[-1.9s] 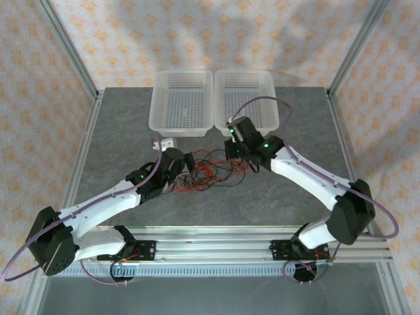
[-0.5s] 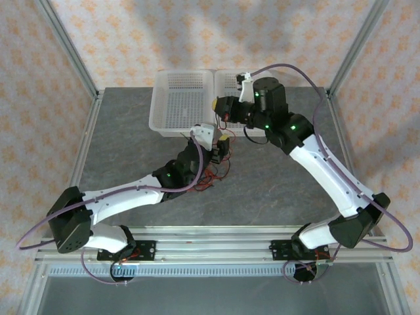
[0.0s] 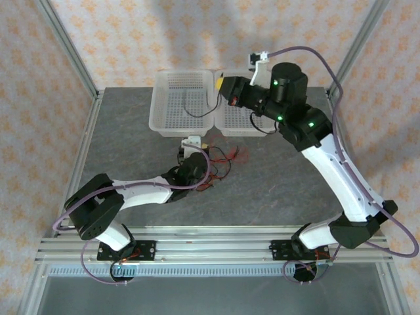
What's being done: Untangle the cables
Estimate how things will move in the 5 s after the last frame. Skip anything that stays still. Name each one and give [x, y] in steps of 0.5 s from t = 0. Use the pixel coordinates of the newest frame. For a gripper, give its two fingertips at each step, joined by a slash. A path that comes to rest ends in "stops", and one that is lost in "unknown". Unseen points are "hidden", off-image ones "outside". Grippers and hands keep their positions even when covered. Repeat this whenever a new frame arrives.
black cable: [205, 104] [217, 83] [236, 76] [245, 88] [247, 111] stops
black cable: [195, 170] [194, 169] [194, 169] [194, 169] [194, 169] [194, 169] [194, 169] [194, 169] [195, 169] [196, 164] [198, 156]
red cable: [230, 156] [229, 157] [229, 157] [229, 157] [229, 157] [229, 157] [229, 157] [229, 157] [229, 157] [227, 158] [221, 162]
robot's left gripper: [189, 144]/[203, 145] [174, 160]/[187, 159] [157, 158]/[173, 155] [152, 162]/[168, 159] [155, 161]/[171, 158] [164, 160]/[181, 158] [168, 167]/[183, 164] [174, 166]/[186, 164] [183, 159]/[187, 159] [187, 140]/[187, 140] [194, 136]/[194, 136]
robot's right gripper: [218, 82]/[218, 82] [234, 48]/[234, 48] [241, 44]/[241, 44] [247, 72]/[247, 72] [243, 101]/[248, 103] [243, 103]/[260, 106] [247, 99]/[266, 100] [259, 119]/[277, 121] [258, 130]/[275, 133] [237, 152]/[248, 155] [205, 157]/[213, 161]

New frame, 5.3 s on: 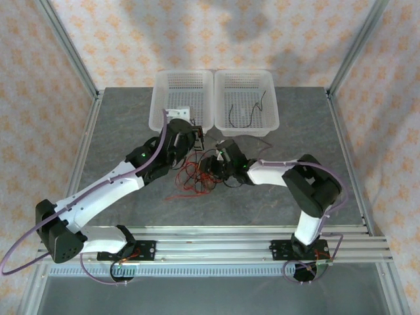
black cable: [198, 150] [195, 139] [191, 129] [190, 113] [193, 103] [197, 75] [214, 68] [232, 74] [236, 83] [242, 91] [247, 100]
red cable: [194, 172] [197, 174] [199, 175] [203, 175] [203, 175] [202, 178] stops
red cable: [215, 166] [219, 165] [222, 164] [228, 163] stops
red cable: [200, 177] [203, 179] [206, 182] [214, 184] [213, 185] [212, 187] [213, 188] stops
black cable: [209, 171] [211, 174] [214, 177] [218, 176] [218, 176] [219, 177] [221, 178] [225, 179] stops
robot's left gripper: [199, 127]/[199, 127] [197, 112]/[197, 112] [181, 89]/[181, 89] [180, 66]/[180, 66] [182, 47]/[182, 47] [198, 24]/[198, 24] [211, 14]/[211, 14] [231, 25]/[231, 25] [233, 50]/[233, 50] [246, 80]/[246, 80] [240, 88]/[247, 90]
robot's right gripper: [200, 167]/[205, 170] [205, 177]/[210, 179] [218, 175]/[223, 178] [228, 173]/[233, 176] [228, 172]/[233, 176] [230, 172]/[235, 176] [230, 171]/[240, 177] [236, 160]/[251, 165] [240, 164]/[255, 169] stops

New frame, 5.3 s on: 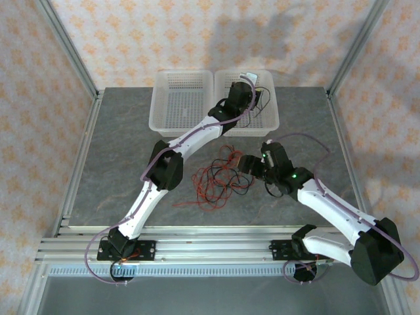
black cable: [251, 105] [244, 105] [242, 108] [243, 113] stops
red cable: [204, 179] [204, 179] [204, 179] [204, 179] [202, 178] [199, 175] [196, 173] [199, 132] [202, 95] [204, 66] [200, 40]
robot's left gripper: [239, 84]/[254, 89] [229, 82]/[243, 85] [225, 100]/[239, 101] [222, 91]/[237, 91] [180, 103]/[198, 100] [135, 131]/[152, 124] [134, 149]/[149, 142] [144, 154]/[158, 149] [151, 157]/[164, 152] [156, 159]/[169, 155] [158, 160]/[171, 156]
robot's right gripper: [242, 163]/[258, 168] [242, 164]/[258, 169] [242, 163]/[258, 168] [240, 167]/[255, 172] [211, 184]/[226, 182] [197, 190]/[207, 184] [196, 166]/[196, 166] [198, 108]/[198, 108] [200, 72]/[200, 72] [199, 42]/[199, 42] [200, 18]/[200, 18]

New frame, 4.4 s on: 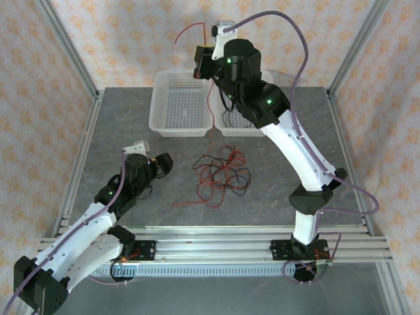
red cable: [204, 73] [201, 36] [194, 59] [184, 92] [184, 111] stops
red cable: [197, 192] [197, 192] [197, 192] [197, 192] [197, 192] [197, 192] [197, 192] [197, 192] [196, 188] [196, 183] [198, 170]
robot's left gripper: [155, 160]/[168, 155] [158, 160]/[171, 156] [160, 160]/[173, 156] [158, 159]/[171, 155] [160, 161]/[173, 157] [161, 162]/[174, 157] [170, 171]/[184, 167] [184, 180]/[197, 178] [188, 183]/[195, 183] [192, 165]/[192, 165] [196, 149]/[196, 149]
robot's right gripper: [199, 48]/[199, 48] [202, 20]/[202, 20] [190, 36]/[190, 36] [183, 80]/[183, 80] [185, 109]/[187, 109] [179, 104]/[194, 104] [185, 86]/[202, 87] [205, 109]/[222, 109] [220, 129]/[236, 130] [226, 159]/[239, 162] [211, 165]/[221, 170]

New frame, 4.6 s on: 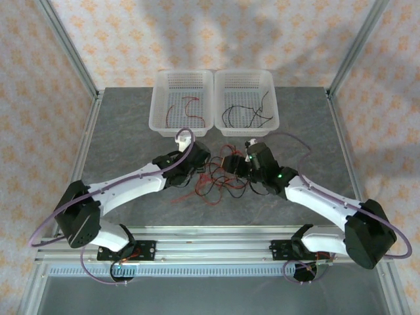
red cable: [196, 182] [198, 167] [201, 152] [202, 138] [201, 123] [190, 99] [180, 92] [177, 93] [182, 102] [184, 108] [186, 109]
robot's left gripper: [194, 159]/[194, 159] [197, 147]/[197, 147] [195, 141]/[195, 141] [197, 133]/[197, 133] [191, 111]/[191, 111] [183, 88]/[183, 88] [170, 65]/[170, 65] [166, 65]/[166, 65] [178, 85]/[178, 85] [181, 98]/[188, 97] [176, 93]/[190, 89]
robot's right gripper: [224, 162]/[236, 166] [211, 165]/[220, 170] [209, 171]/[214, 174] [211, 176]/[215, 179] [213, 178]/[218, 180] [220, 181]/[226, 184] [221, 171]/[228, 173] [224, 169]/[232, 170] [226, 170]/[234, 172] [229, 171]/[236, 173] [232, 174]/[241, 176]

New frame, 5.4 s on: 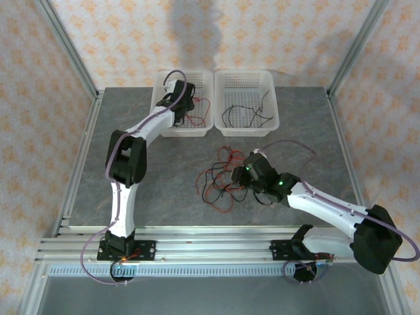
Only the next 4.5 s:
red cable: [230, 166] [230, 166] [230, 166] [229, 166] [229, 165] [227, 154] [230, 147] [229, 141] [228, 134] [227, 129]
red cable: [215, 189] [215, 189] [215, 189] [215, 189] [215, 188] [220, 184] stops
black cable: [222, 182] [222, 182] [222, 182] [222, 182] [222, 182] [222, 172] [224, 172] [224, 173] [224, 179] [224, 182]
robot's left gripper: [171, 104]/[184, 100] [162, 105]/[177, 99] [168, 137]/[182, 132] [167, 138]/[181, 134] [167, 137]/[181, 133] [178, 141]/[191, 141] [195, 150]/[210, 155] [211, 153]/[225, 162] [214, 154]/[219, 155] [200, 165]/[207, 167]
robot's right gripper: [235, 174]/[244, 176] [237, 178]/[245, 179] [232, 177]/[238, 179] [232, 177]/[234, 178] [232, 174]/[232, 174] [227, 141]/[227, 141] [228, 124]/[228, 124] [224, 117]/[224, 117] [227, 110]/[227, 110] [224, 84]/[224, 84]

